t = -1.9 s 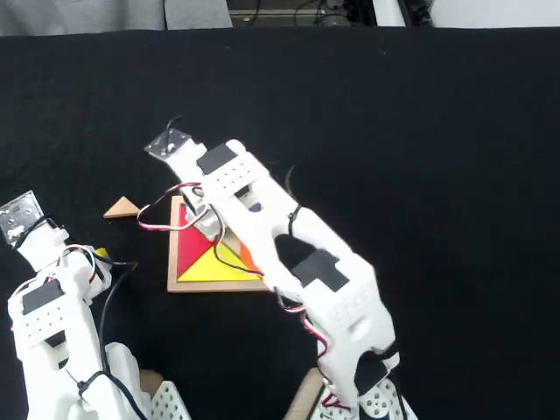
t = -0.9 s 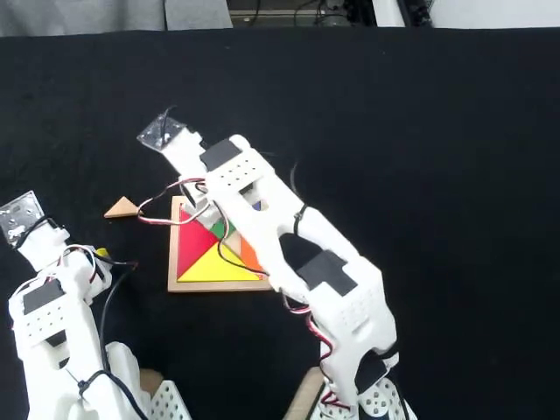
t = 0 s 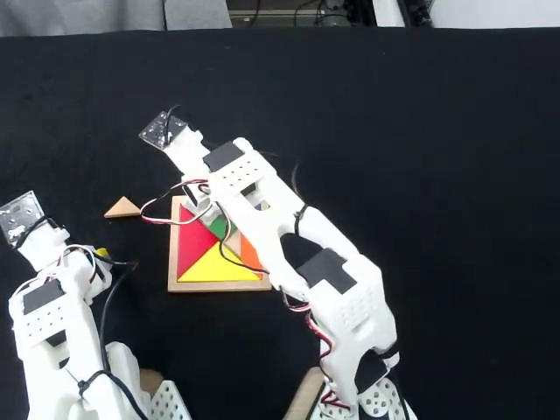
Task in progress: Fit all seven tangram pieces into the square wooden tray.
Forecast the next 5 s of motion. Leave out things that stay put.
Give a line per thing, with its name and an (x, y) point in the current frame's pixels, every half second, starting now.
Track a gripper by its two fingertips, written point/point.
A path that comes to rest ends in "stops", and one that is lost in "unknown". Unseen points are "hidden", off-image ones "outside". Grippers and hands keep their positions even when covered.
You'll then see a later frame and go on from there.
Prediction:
left gripper: (98, 270)/(107, 265) (98, 270)/(107, 265) (98, 270)/(107, 265) (98, 270)/(107, 265) (98, 270)/(107, 265) (98, 270)/(107, 265) (98, 270)/(107, 265) (98, 270)/(107, 265) (98, 270)/(107, 265) (94, 245)/(111, 240) (89, 220)/(115, 214)
right gripper: (209, 214)/(215, 210) (211, 215)/(217, 211) (217, 223)/(223, 218) (220, 221)/(226, 216) (231, 235)/(237, 231) (229, 237)/(236, 232) (228, 235)/(234, 231) (235, 236)/(241, 231) (242, 236)/(248, 232) (263, 238)/(270, 234) (285, 240)/(292, 236)

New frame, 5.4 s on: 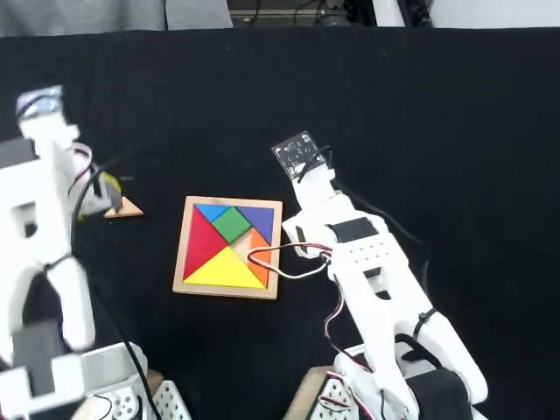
small tan triangle: (123, 209) (123, 209) (123, 209) (124, 209) (129, 208) (135, 208) (136, 207) (137, 207) (137, 207) stops
left gripper: (86, 199)/(118, 194) (96, 199)/(122, 207) (107, 198)/(126, 220) (116, 198)/(128, 230) (116, 197)/(125, 222) (116, 196)/(121, 215) (120, 197)/(125, 217) (125, 198)/(131, 221) (130, 199)/(136, 225) (133, 199)/(140, 221) (137, 198)/(144, 217)
right gripper: (303, 241)/(310, 238) (305, 237)/(312, 234) (308, 233)/(315, 231) stops

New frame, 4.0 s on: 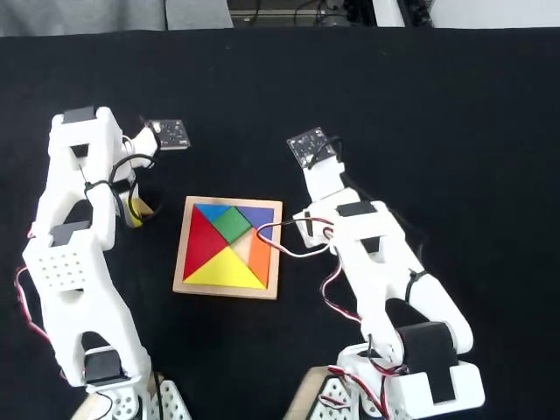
small tan triangle: (137, 207) (139, 206) (141, 205) (143, 204) (144, 201) (156, 200) (185, 204) (240, 228) (245, 234) (244, 240) (242, 245)
left gripper: (130, 199)/(136, 225) (133, 199)/(140, 221) (137, 198)/(144, 217) (140, 198)/(148, 213) (141, 195)/(149, 210) (154, 194)/(165, 206) (186, 197)/(203, 199) (240, 218)/(254, 221) (243, 226)/(256, 230) (203, 184)/(229, 187) (157, 158)/(188, 159)
right gripper: (310, 230)/(317, 228) (310, 230)/(317, 228) (310, 230)/(317, 228) (310, 230)/(317, 228) (310, 230)/(317, 228) (310, 230)/(317, 227) (311, 229)/(318, 227) (368, 208)/(375, 208) (369, 208)/(376, 208) (369, 208)/(376, 208) (356, 210)/(363, 209)

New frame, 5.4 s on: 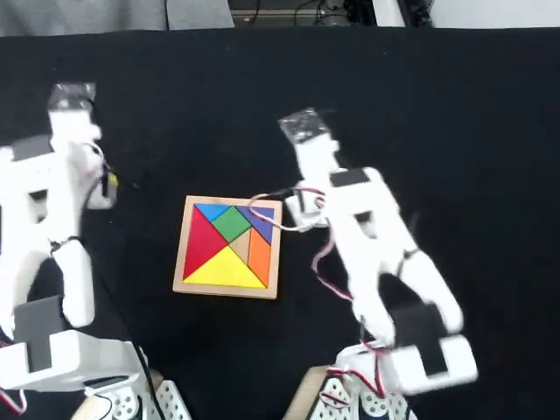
left gripper: (98, 186)/(113, 184) (132, 228)/(147, 228) (150, 231)/(164, 232) (62, 114)/(73, 110) (0, 39)/(0, 36) (0, 165)/(0, 163) (4, 213)/(16, 211) (29, 187)/(45, 185) (66, 149)/(77, 146) (94, 190)/(105, 187) (119, 242)/(130, 240)
right gripper: (303, 216)/(310, 213) (282, 213)/(288, 209) (277, 207)/(283, 203) (360, 134)/(368, 132) (437, 93)/(447, 91) (470, 221)/(481, 219) (471, 324)/(482, 323) (432, 283)/(442, 282) (372, 168)/(381, 166) (355, 199)/(361, 198) (349, 246)/(356, 246)

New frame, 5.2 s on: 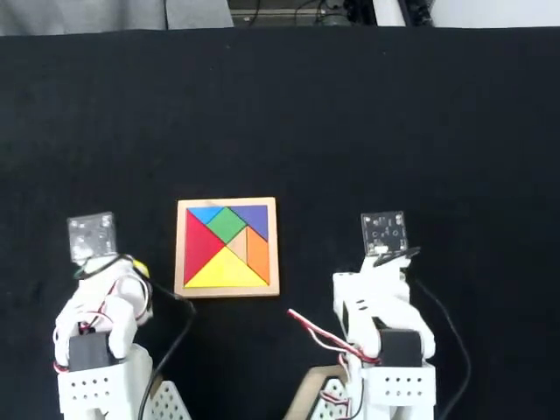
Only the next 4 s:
left gripper: (128, 262)/(138, 261) (130, 276)/(141, 275) (131, 282)/(142, 280) stops

